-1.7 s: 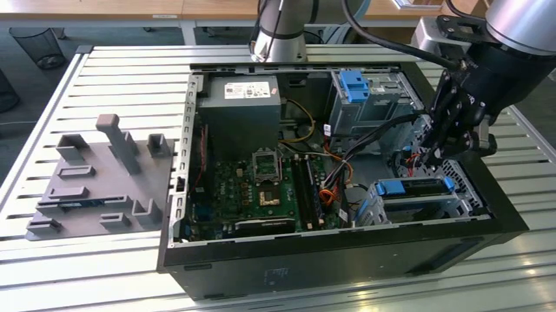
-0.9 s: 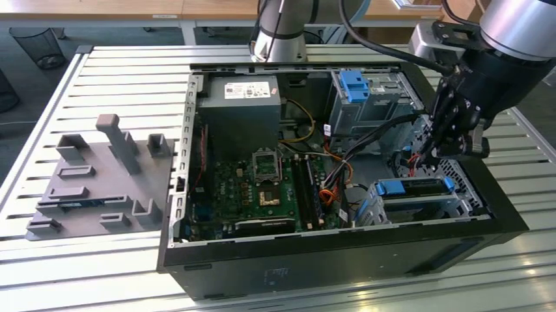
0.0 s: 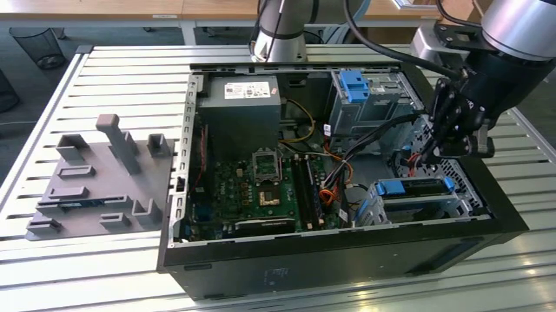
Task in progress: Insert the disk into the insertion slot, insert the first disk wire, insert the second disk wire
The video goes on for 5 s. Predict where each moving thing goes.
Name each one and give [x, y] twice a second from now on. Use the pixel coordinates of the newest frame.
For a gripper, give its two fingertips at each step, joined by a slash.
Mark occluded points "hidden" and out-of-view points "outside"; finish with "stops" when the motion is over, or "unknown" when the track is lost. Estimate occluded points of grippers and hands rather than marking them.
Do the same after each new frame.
gripper: [429, 156]/[430, 160] [429, 156]/[430, 160] [429, 156]/[430, 160] [431, 160]/[433, 164] [431, 163]/[433, 167] [431, 167]/[433, 171] [431, 170]/[434, 174] [431, 172]/[433, 176] stops

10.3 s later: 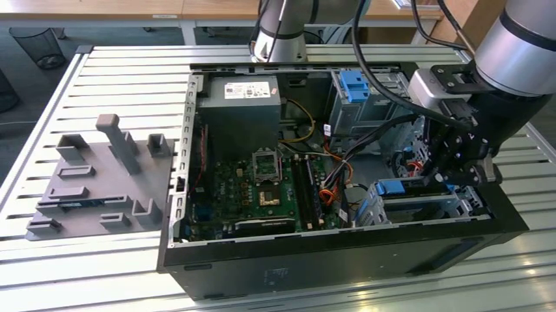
gripper: [427, 175]/[432, 183] [428, 173]/[433, 182] [430, 171]/[434, 180] [433, 174]/[433, 175] [433, 174]/[433, 174] [434, 173]/[434, 174] [434, 173]/[434, 173] [433, 173]/[433, 173] [431, 173]/[431, 174] [427, 173]/[427, 174] [430, 168]/[430, 168]

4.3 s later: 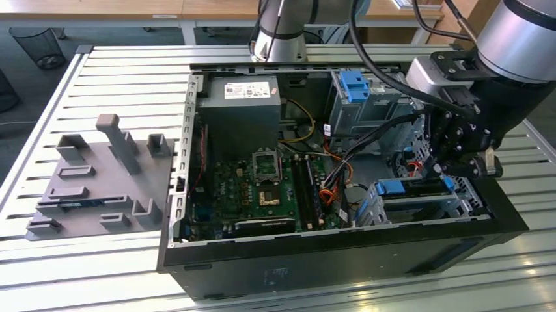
gripper: [429, 173]/[429, 174] [428, 171]/[428, 171] [432, 164]/[432, 164] [423, 162]/[423, 162] [411, 153]/[411, 154] [408, 150]/[408, 150] [406, 149]/[406, 150] [404, 148]/[406, 152] [402, 146]/[405, 154] stops

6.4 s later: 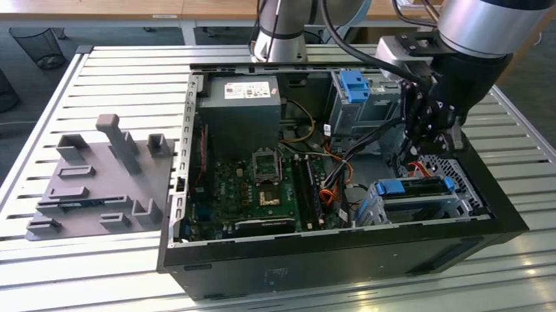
gripper: [406, 156]/[407, 159] [406, 155]/[407, 158] [406, 157]/[408, 160] [407, 159]/[409, 161] [408, 162]/[410, 164] [410, 165]/[411, 168] [410, 166]/[411, 169] [410, 169]/[412, 172] [411, 171]/[412, 174] stops

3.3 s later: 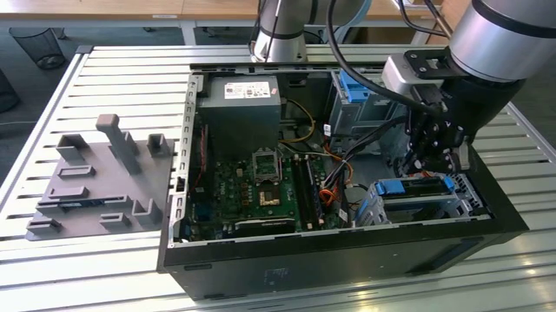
gripper: [410, 168]/[411, 171] [411, 171]/[412, 174] [411, 172]/[413, 175] [412, 173]/[414, 176] [413, 174]/[414, 177] [414, 176]/[416, 179] stops

